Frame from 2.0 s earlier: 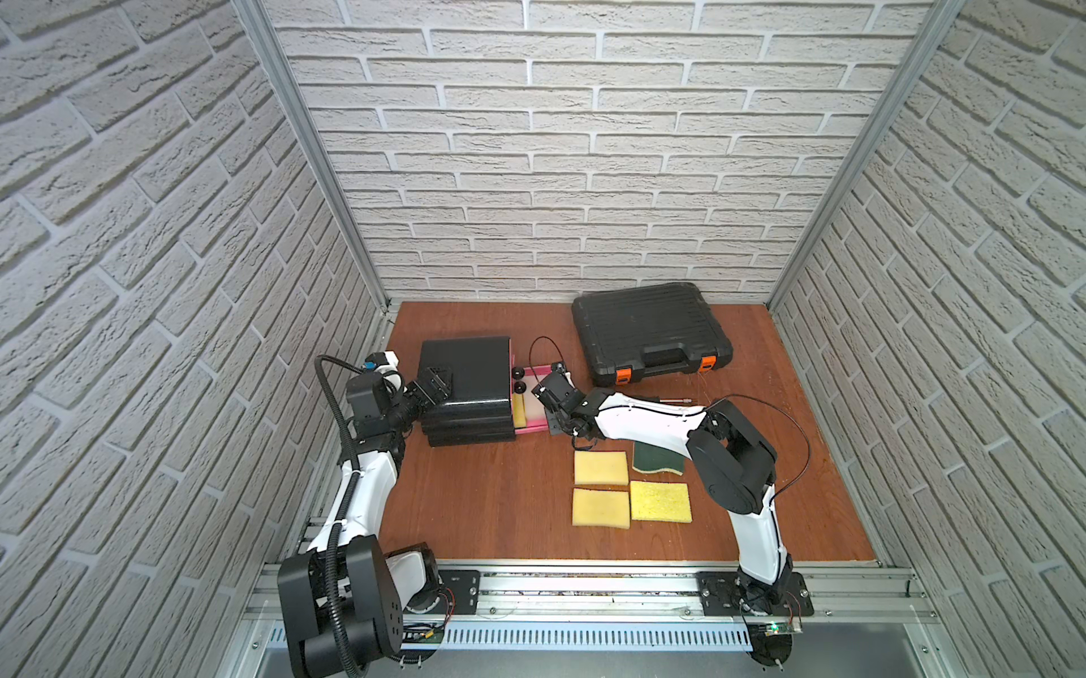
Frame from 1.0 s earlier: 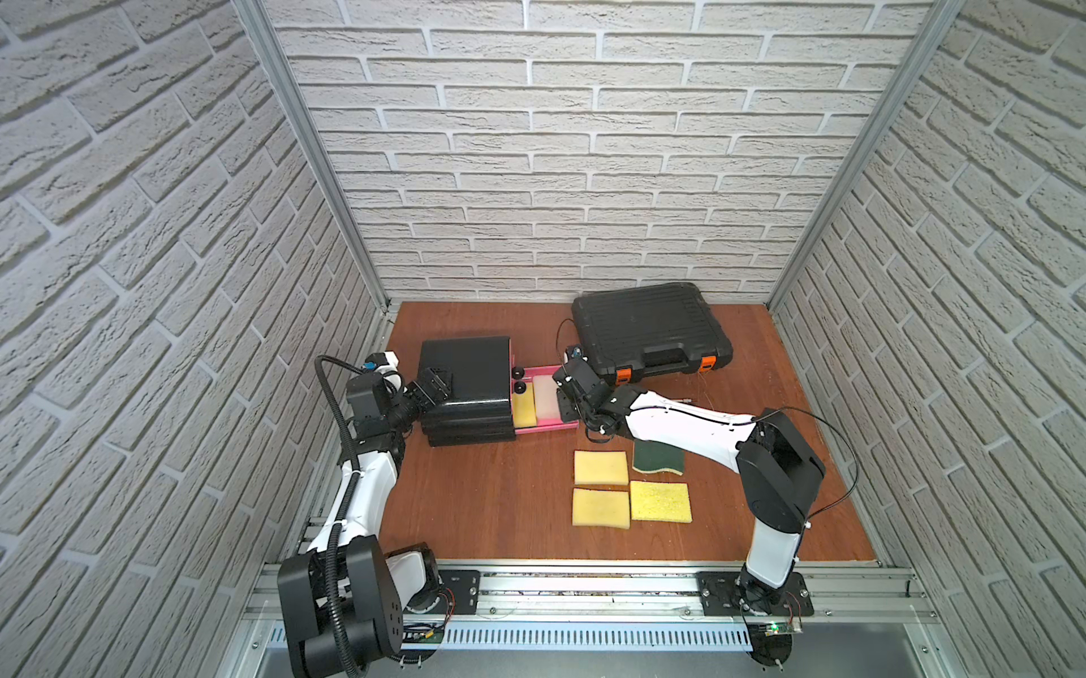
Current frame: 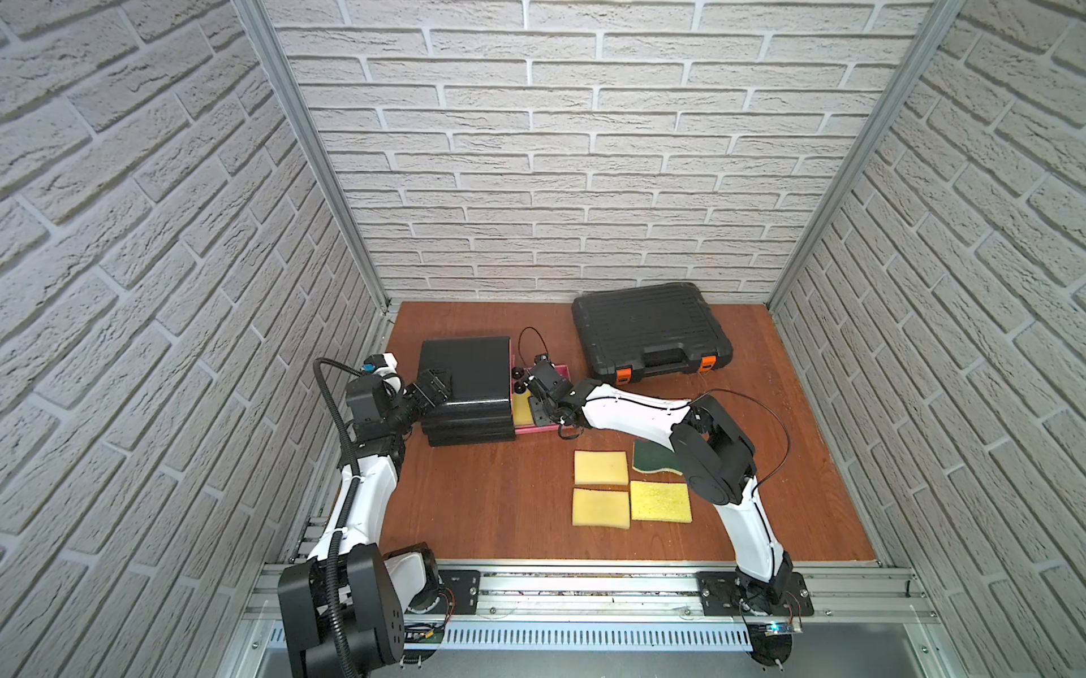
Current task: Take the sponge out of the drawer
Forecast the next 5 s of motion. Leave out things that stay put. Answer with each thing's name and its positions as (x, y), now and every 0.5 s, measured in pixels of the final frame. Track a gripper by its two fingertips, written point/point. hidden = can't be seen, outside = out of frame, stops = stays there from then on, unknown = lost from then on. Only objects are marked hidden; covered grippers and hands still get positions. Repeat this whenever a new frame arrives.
pale pink sponge: (546, 398) (546, 398) (546, 398) (548, 395) (552, 388) (558, 381) (564, 392) (567, 425) (567, 425) (560, 422) (555, 417)
robot's left gripper: (420, 391)/(448, 371) (419, 392)/(447, 372) (418, 394)/(447, 374) (418, 394)/(446, 374) (435, 383)/(462, 369) (456, 367)/(485, 360) (516, 372)/(537, 365) (522, 373)/(546, 369) (502, 372)/(531, 371) (464, 408)/(501, 397) (473, 428)/(512, 418)
robot's right gripper: (536, 407)/(558, 400) (536, 405)/(554, 400) (541, 403)/(542, 402) (554, 408)/(555, 408) (548, 392)/(549, 392) (569, 394)/(570, 394) (572, 403)/(573, 403) (569, 416)/(582, 401) (573, 431)/(589, 416) (571, 417)/(571, 417) (565, 412)/(566, 412)

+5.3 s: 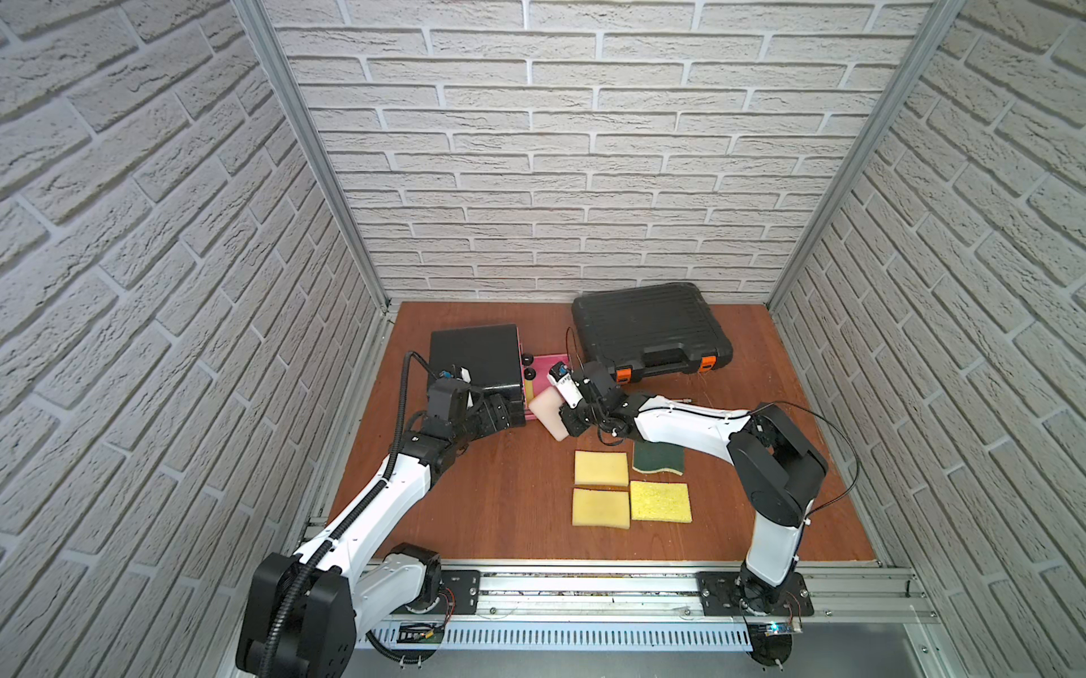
pale pink sponge: (551, 414) (549, 422) (543, 456) (539, 462) stops
robot's left gripper: (473, 417)/(508, 404) (465, 402)/(498, 386) (454, 396)/(487, 379) stops
robot's right gripper: (562, 409)/(563, 408) (563, 412)/(563, 411) (552, 451)/(552, 450) (537, 457)/(537, 456) (537, 459)/(541, 445) (535, 483)/(551, 449) (531, 493)/(549, 458) (540, 484)/(559, 452) (545, 483)/(565, 451) (550, 393)/(569, 382) (546, 393)/(566, 389)

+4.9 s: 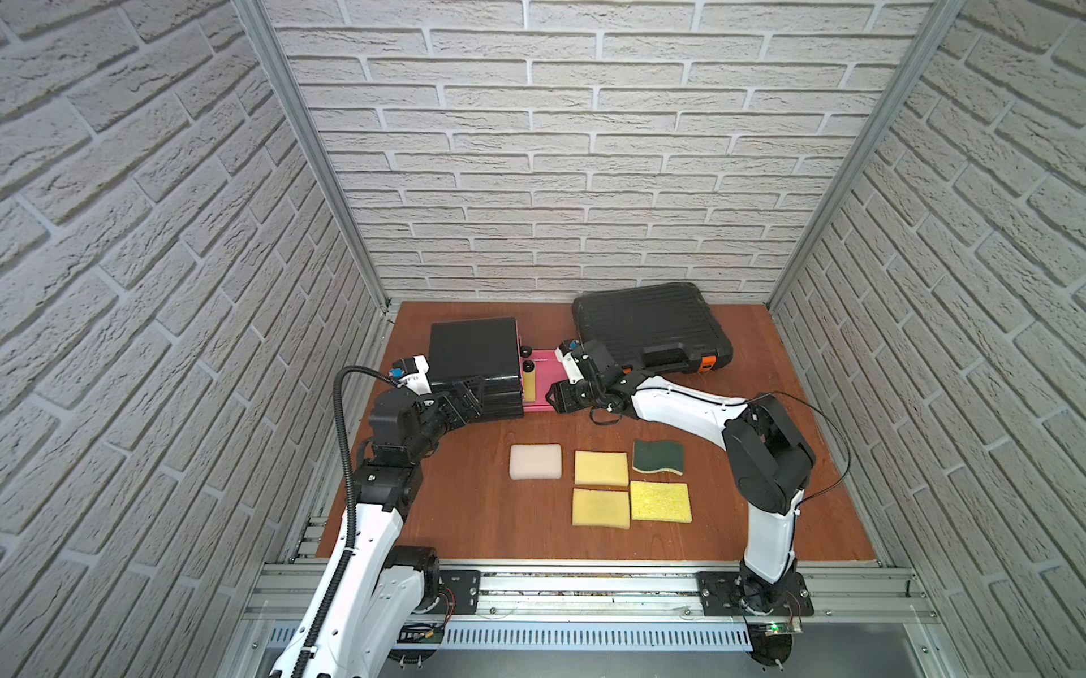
yellow sponge: (524, 383) (524, 383) (524, 383) (527, 383) (530, 383) (531, 383) (531, 383) (538, 378) (553, 374) (560, 394) (557, 429)
robot's left gripper: (449, 393)/(482, 379) (450, 393)/(482, 379) (449, 393)/(482, 379) (449, 393)/(482, 379) (449, 393)/(482, 379) (449, 393)/(482, 380) (450, 393)/(482, 380) (450, 393)/(482, 380) (455, 377)/(486, 366) (516, 378)/(545, 381) (540, 401)/(543, 401)
robot's right gripper: (548, 397)/(567, 391) (538, 389)/(554, 388) (526, 385)/(538, 385) (526, 390)/(542, 389) (537, 389)/(554, 387) (529, 384)/(546, 382) (524, 392)/(539, 390) (541, 392)/(541, 392) (574, 372)/(575, 372) (578, 395)/(579, 395) (572, 415)/(573, 415)

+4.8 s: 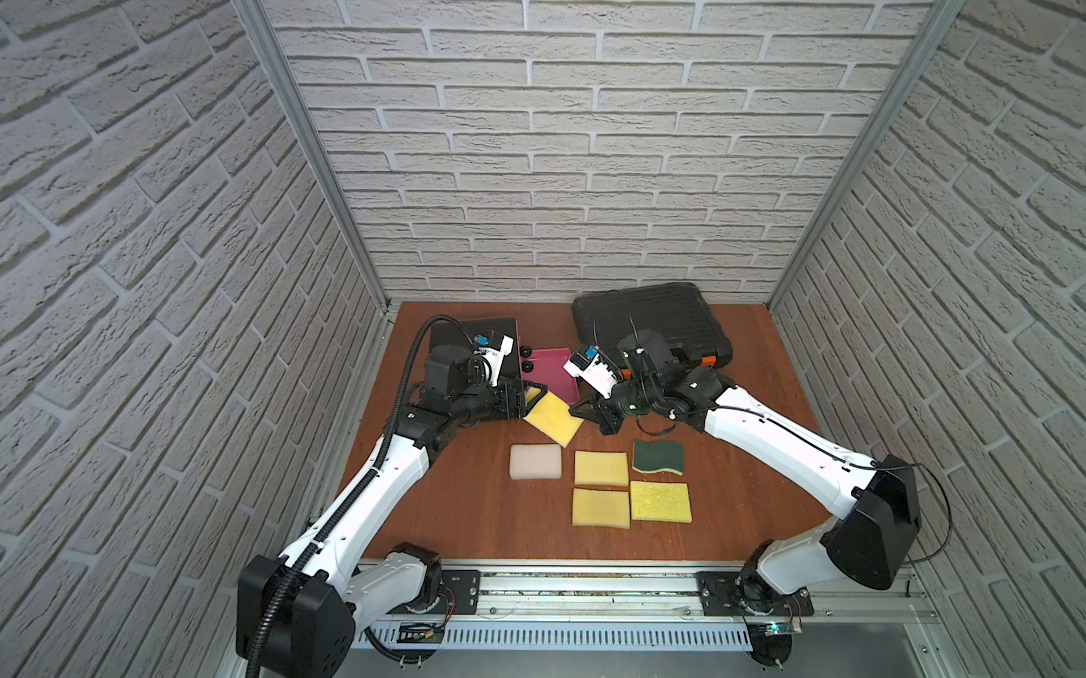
pink drawer: (550, 380) (550, 380) (550, 380) (550, 380) (550, 380) (550, 380) (547, 380) (524, 381) (502, 381) stops
yellow sponge: (553, 417) (562, 447) (545, 481) (535, 502) stops
robot's left gripper: (525, 386)/(547, 390) (543, 427)/(545, 427) (516, 466)/(517, 466) (514, 488)/(522, 486) (494, 482)/(533, 475) (434, 408)/(477, 391) (415, 386)/(451, 366) (433, 376)/(467, 361) (437, 373)/(469, 358) (392, 402)/(434, 385) (395, 421)/(436, 410)
robot's right gripper: (572, 411)/(572, 411) (569, 417)/(577, 406) (591, 409)/(606, 398) (589, 412)/(604, 403) (591, 406)/(608, 398) (587, 399)/(605, 396) (583, 400)/(600, 396) (551, 397)/(567, 392) (529, 401)/(545, 395) (610, 379)/(643, 371) (727, 397)/(774, 403)

